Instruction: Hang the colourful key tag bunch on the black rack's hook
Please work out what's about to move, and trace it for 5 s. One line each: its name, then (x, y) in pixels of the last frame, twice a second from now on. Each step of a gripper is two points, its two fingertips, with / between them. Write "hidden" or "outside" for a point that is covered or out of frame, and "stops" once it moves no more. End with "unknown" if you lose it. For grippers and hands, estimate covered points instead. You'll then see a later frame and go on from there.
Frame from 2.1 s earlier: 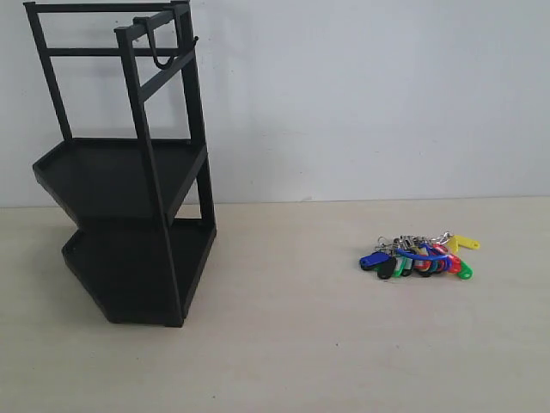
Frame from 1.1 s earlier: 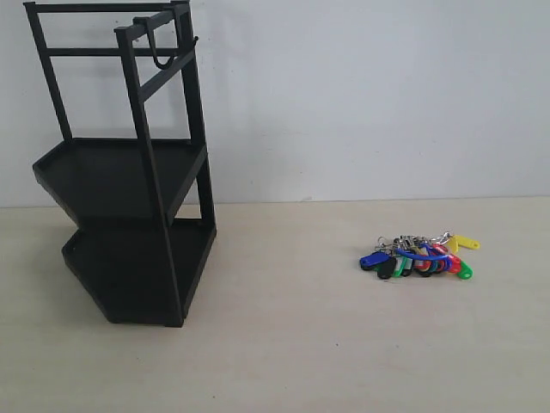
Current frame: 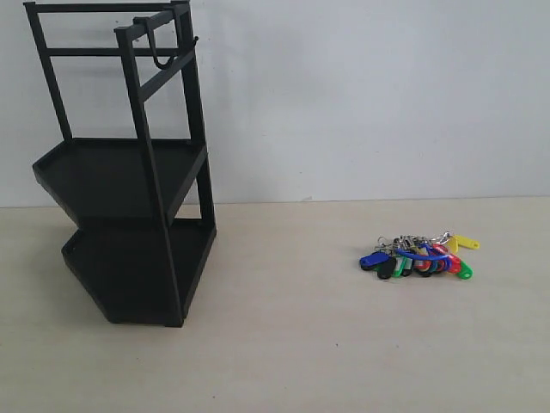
robot's right gripper: outside outside (463, 171)/(464, 171) (412, 254)/(412, 254) (410, 259)/(410, 258) (395, 296)/(400, 258) (397, 274)/(405, 238) (412, 280)/(421, 246) (408, 279)/(415, 244) (409, 265)/(418, 232) (411, 272)/(420, 239)

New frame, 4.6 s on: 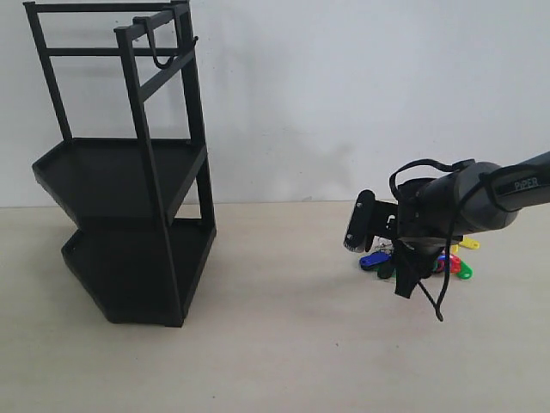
colourful key tag bunch: (418, 256) (418, 256) (426, 257) (381, 272) (336, 260) (314, 205) (335, 148) (322, 147) (287, 150) (273, 138) (262, 123)
robot's right gripper: (410, 265)/(419, 232) (411, 271)/(420, 239) (427, 258)/(428, 255) (395, 237)/(398, 236) (333, 230)/(337, 231) (352, 151)/(355, 152) (373, 74)/(375, 74) (331, 79)/(334, 80) (311, 72)/(315, 73) (310, 49)/(314, 50) (292, 32)/(295, 34)

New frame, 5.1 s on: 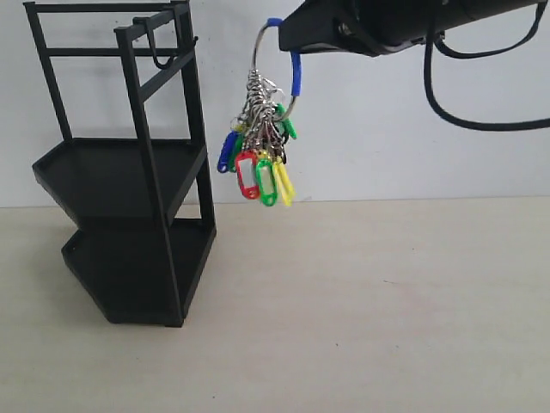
colourful key tag bunch: (260, 120) (256, 122) (252, 125) (247, 126) (231, 129) (207, 130) (185, 130) (175, 142) stops
robot's right gripper: (284, 32)/(288, 34) (266, 32)/(270, 33) (295, 69)/(299, 68) (253, 43)/(258, 42) (204, 59)/(208, 59) (189, 42)/(193, 41) (154, 48)/(159, 47) (127, 47)/(172, 37) (257, 4)/(262, 2) (378, 19)/(378, 19) (490, 148)/(490, 147)

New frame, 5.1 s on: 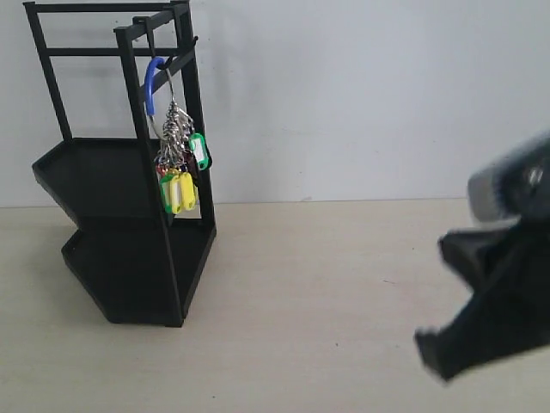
robot's right gripper: (458, 220)/(459, 219) outside outside outside outside outside outside outside outside stops

